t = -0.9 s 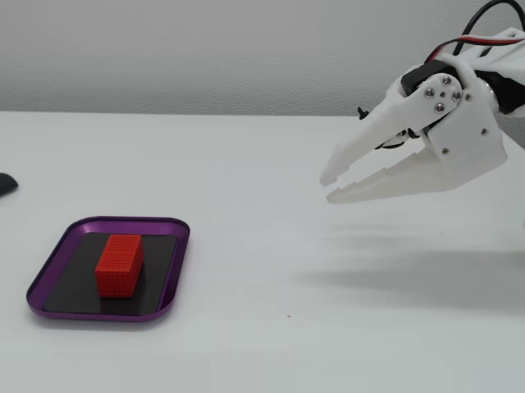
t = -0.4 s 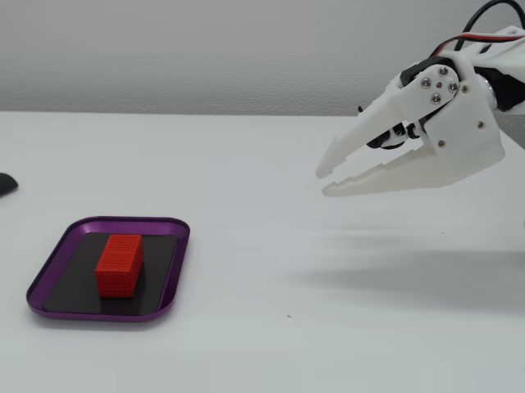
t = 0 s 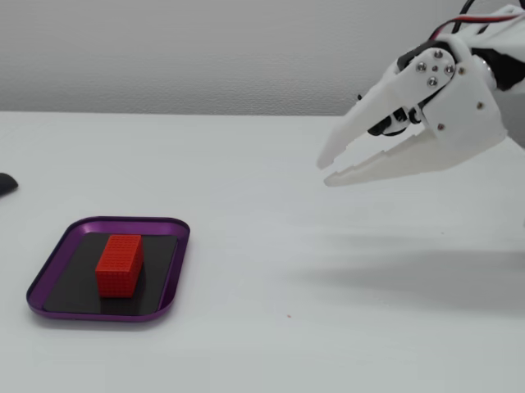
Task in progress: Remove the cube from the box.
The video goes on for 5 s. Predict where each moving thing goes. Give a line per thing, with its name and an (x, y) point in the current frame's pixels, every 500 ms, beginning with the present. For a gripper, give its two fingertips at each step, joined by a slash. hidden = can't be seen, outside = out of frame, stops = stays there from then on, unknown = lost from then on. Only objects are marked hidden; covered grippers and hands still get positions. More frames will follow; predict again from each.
red block: (120, 265) (120, 265) (120, 265) (120, 265) (128, 261) (126, 231) (139, 66) (283, 223) (308, 251) (305, 258) (288, 265)
purple tray with black liner: (111, 269) (111, 269) (111, 269) (111, 269) (103, 268) (98, 267) stops
white robot gripper: (321, 166)/(326, 182) (228, 160)/(244, 174) (82, 201)/(167, 235) (78, 260)/(165, 283) (95, 268)/(156, 284) (97, 243)/(143, 256) (110, 70)/(149, 101) (258, 229)/(300, 244) (284, 259)/(324, 272) (277, 253)/(323, 270) (250, 223)/(316, 251)

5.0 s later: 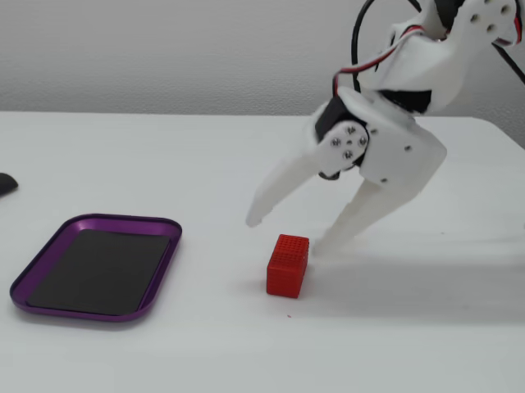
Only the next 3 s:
white robot gripper: (250, 223)/(316, 251) (287, 2)/(311, 86) (290, 129)/(326, 196) (303, 148)/(325, 190) (318, 172)/(326, 192) (322, 177)/(326, 192) (322, 177)/(326, 192)

